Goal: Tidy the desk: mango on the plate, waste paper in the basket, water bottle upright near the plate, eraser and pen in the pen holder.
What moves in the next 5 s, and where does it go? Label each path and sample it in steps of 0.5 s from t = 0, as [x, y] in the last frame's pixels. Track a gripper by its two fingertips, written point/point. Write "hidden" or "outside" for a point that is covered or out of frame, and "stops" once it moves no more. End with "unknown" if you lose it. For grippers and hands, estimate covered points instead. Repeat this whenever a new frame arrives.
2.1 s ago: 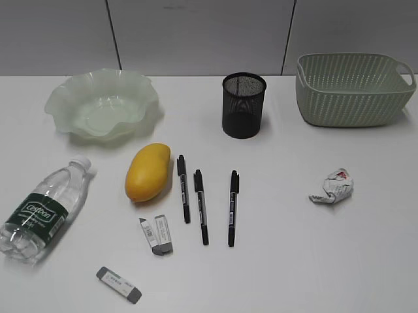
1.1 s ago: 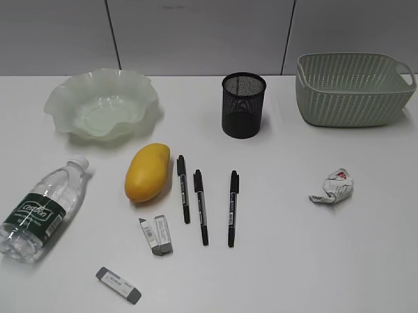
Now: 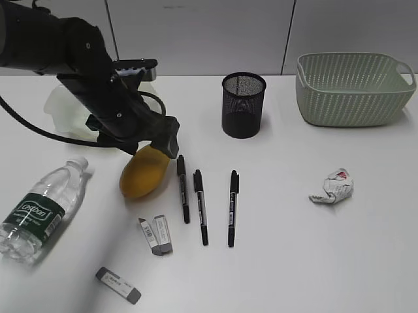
yellow mango: [144, 171] [144, 182] [139, 185] [135, 188] [123, 108] [99, 94] [111, 103] [115, 104] stops
crumpled waste paper: [335, 187] [335, 187] [335, 187] [335, 187] [335, 187] [335, 187] [335, 187] [335, 187] [335, 187] [335, 187] [338, 176]
robot's left gripper: [138, 151]/[174, 154] [134, 158]/[166, 164] [132, 160]/[162, 166] [134, 171]/[163, 175] [111, 63]/[142, 66] [94, 73]/[121, 74] [89, 79]/[121, 80] outside outside stops
robot's right gripper: outside outside outside outside outside outside outside outside outside outside/[381, 86] [339, 191]/[367, 204]

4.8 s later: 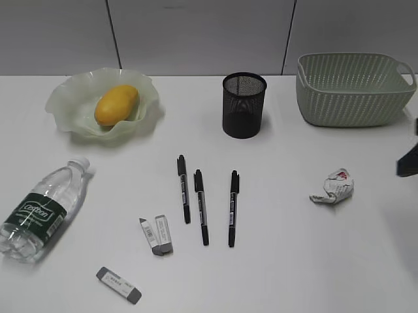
crumpled waste paper: [335, 187] [340, 164] [345, 141] [351, 118] hidden hidden [353, 102] stops
water bottle with green label: [43, 210] [43, 210] [43, 210] [43, 210] [43, 210] [43, 210] [43, 210] [43, 210] [43, 210] [42, 212] [44, 184]
robot's left gripper: outside outside outside outside outside outside outside outside [4, 163]/[47, 171] [61, 171]/[94, 180] [64, 177]/[84, 183]
robot's right gripper: [402, 171]/outside [316, 169]/[345, 181] [339, 184]/[355, 189] [363, 127]/[365, 127] [362, 62]/[379, 63] [398, 67]/outside outside stops

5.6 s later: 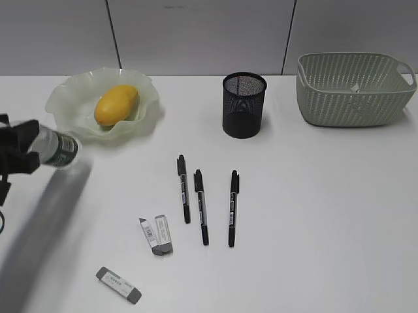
water bottle with green label: [47, 145] [53, 154] [54, 147] [56, 139] stops
black marker pen: [233, 208] [233, 208] [233, 208] [233, 208] [233, 208] [233, 208] [233, 208] [233, 208] [233, 208] [243, 143] [258, 48]
robot's left gripper: [8, 117]/[33, 121] [23, 127]/[45, 129] [34, 114]/[55, 119] [35, 110]/[66, 115] outside/[33, 58] outside stops
robot's right gripper: outside outside outside outside outside outside outside [241, 167]/[261, 164] [224, 181]/[242, 180] [237, 177]/[245, 176] outside

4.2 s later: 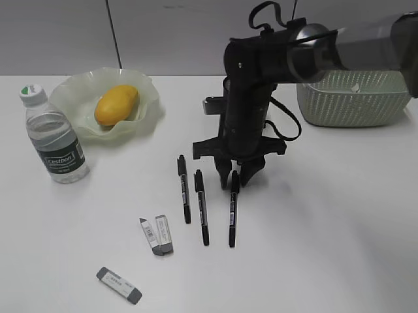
black marker pen: [233, 208] [248, 112] [263, 17] [249, 84] [243, 98] stops
black marker pen: [184, 188] [184, 188] [184, 188] [184, 188] [184, 188] [184, 188] [184, 188] [184, 188] [184, 188] [184, 188] [173, 189]
robot's left gripper: outside outside outside outside outside outside outside [51, 109]/[76, 112] [161, 154]/[181, 156] [172, 159]/[193, 160] [174, 164]/[187, 165]
robot's right gripper: [224, 182]/[242, 181] [231, 128]/[239, 126] outside [237, 28]/[249, 26] [290, 19]/[321, 12] outside outside stops

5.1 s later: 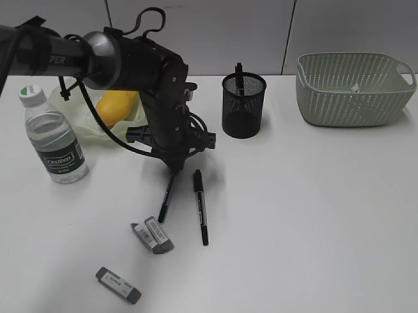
black marker pen: [170, 190] [194, 142] [218, 95] [241, 48] [238, 80] [236, 97] stops
black marker pen: [201, 207] [201, 207] [201, 207] [201, 207] [201, 207] [201, 207] [201, 207] [201, 207] [201, 207] [210, 197] [234, 137]
robot's left gripper: [176, 164]/[182, 165] [206, 62]/[212, 61] outside [245, 10]/[250, 10] [229, 16]/[249, 19] [83, 33]/[107, 40] outside stops
robot's right gripper: outside outside outside outside outside outside [414, 174]/outside [269, 131]/[293, 125] [204, 175]/[226, 170] [194, 192]/[211, 187] [215, 46]/[222, 44]

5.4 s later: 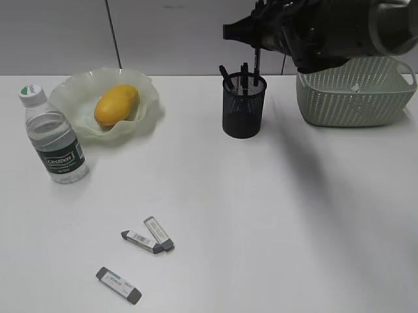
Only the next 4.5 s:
black marker pen: [257, 49] [251, 88] [246, 94] stops
robot's left gripper: outside outside outside outside outside outside outside outside [5, 223]/[17, 254] [99, 254]/[92, 289]
robot's right gripper: [254, 28]/[261, 28] [243, 38]/[267, 36] [258, 3]/[291, 0] [233, 85]/[256, 83] [288, 45]/[312, 27] [404, 137]/outside outside stops

